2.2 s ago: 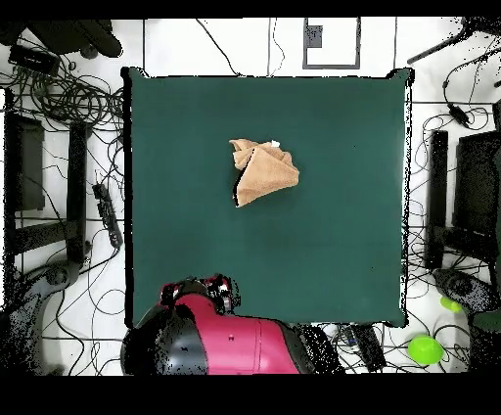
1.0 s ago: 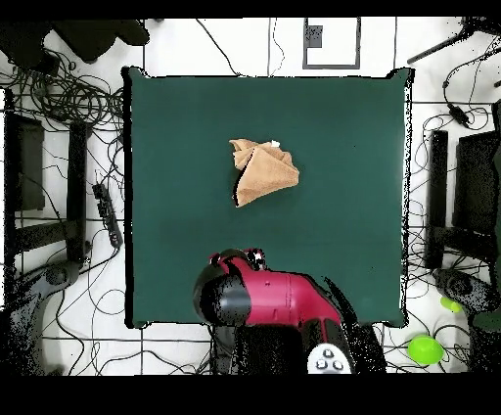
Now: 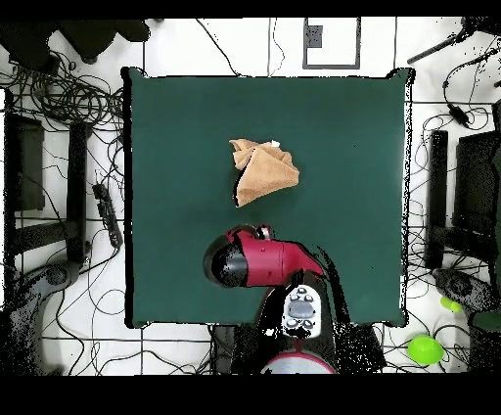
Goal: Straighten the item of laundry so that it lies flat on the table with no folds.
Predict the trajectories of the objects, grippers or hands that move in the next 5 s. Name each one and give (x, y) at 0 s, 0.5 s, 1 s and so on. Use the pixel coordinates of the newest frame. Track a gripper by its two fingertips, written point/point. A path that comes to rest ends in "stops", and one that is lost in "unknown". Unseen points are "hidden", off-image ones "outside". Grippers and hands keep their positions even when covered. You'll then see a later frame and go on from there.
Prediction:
gripper: (251, 230)/(266, 228) (257, 210)/(271, 208) (249, 192)/(264, 190) (238, 179)/(252, 177) (240, 176)/(254, 175) (240, 175)/(254, 175) (229, 183)/(243, 182) (217, 173)/(231, 173) (229, 168)/(243, 167) (246, 174)/(260, 173) (247, 171)/(261, 171)

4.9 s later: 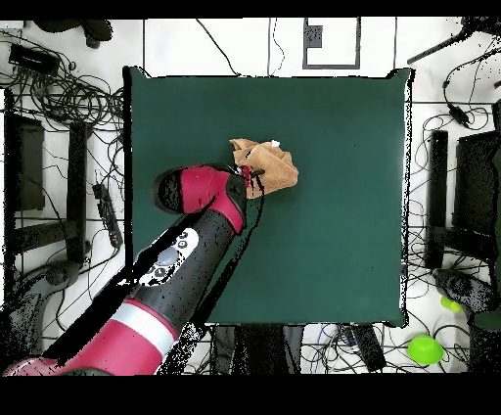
gripper: (247, 171)/(261, 171) (238, 160)/(253, 160) (234, 153)/(249, 154) (234, 158)/(248, 159) (238, 167)/(252, 168) (243, 175)/(257, 175) (245, 177)/(257, 177) (247, 174)/(260, 174) (260, 171)/(260, 171) stops

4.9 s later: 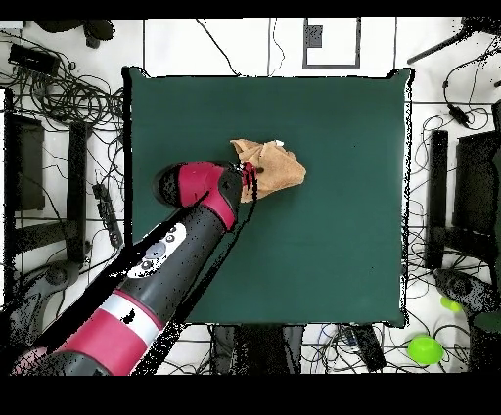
gripper: (261, 170)/(261, 170) (251, 166)/(264, 165) (249, 158)/(263, 158) (249, 157)/(263, 157) (249, 157)/(263, 157) (249, 159)/(263, 159) (251, 165)/(264, 165) stops

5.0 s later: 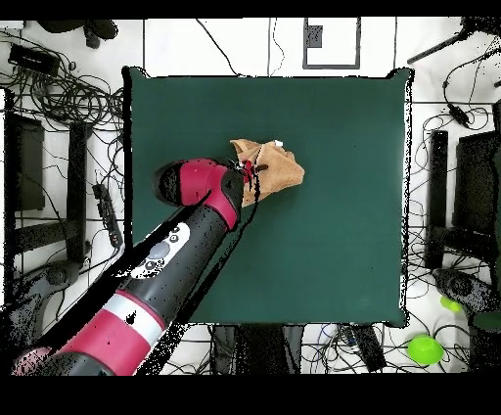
tan towel: (266, 170) (267, 172) (267, 172) (268, 172) (269, 171) (272, 171) (275, 173) (282, 178) (287, 181) (288, 182) (291, 182)
gripper: (252, 166)/(265, 166) (256, 176)/(268, 175) (256, 176)/(268, 175) (257, 176)/(269, 175) (260, 174)/(272, 173) (263, 174)/(275, 172) (268, 175)/(279, 173) (277, 182)/(288, 180) (283, 185)/(294, 183) (286, 186)/(296, 184) (292, 188)/(302, 185)

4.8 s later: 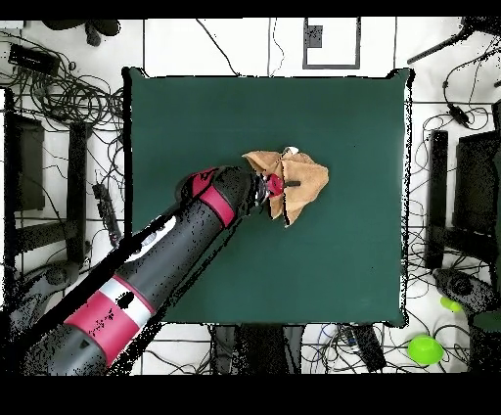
tan towel: (290, 182) (292, 181) (297, 175) (311, 165) (341, 159) (341, 161) (330, 158) (319, 151) (310, 145) (304, 143) (299, 144)
gripper: (289, 188)/(299, 185) (300, 184)/(300, 184) (307, 176)/(307, 176) (341, 170)/(341, 170) (372, 180)/(372, 180) (367, 178)/(367, 178) (354, 179)/(354, 179) (333, 179)/(333, 179) (322, 176)/(322, 176) (312, 176)/(312, 176) (296, 174)/(309, 179)

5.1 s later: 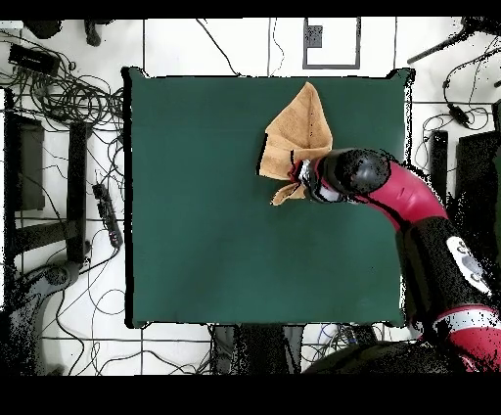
gripper: (294, 174)/(307, 180) (290, 177)/(303, 182) (284, 189)/(298, 193) (283, 202)/(298, 206) (286, 197)/(301, 201) (284, 178)/(299, 184) (283, 155)/(297, 161) (273, 142)/(287, 148) (269, 138)/(283, 144) (262, 152)/(276, 157) (261, 165)/(275, 169)

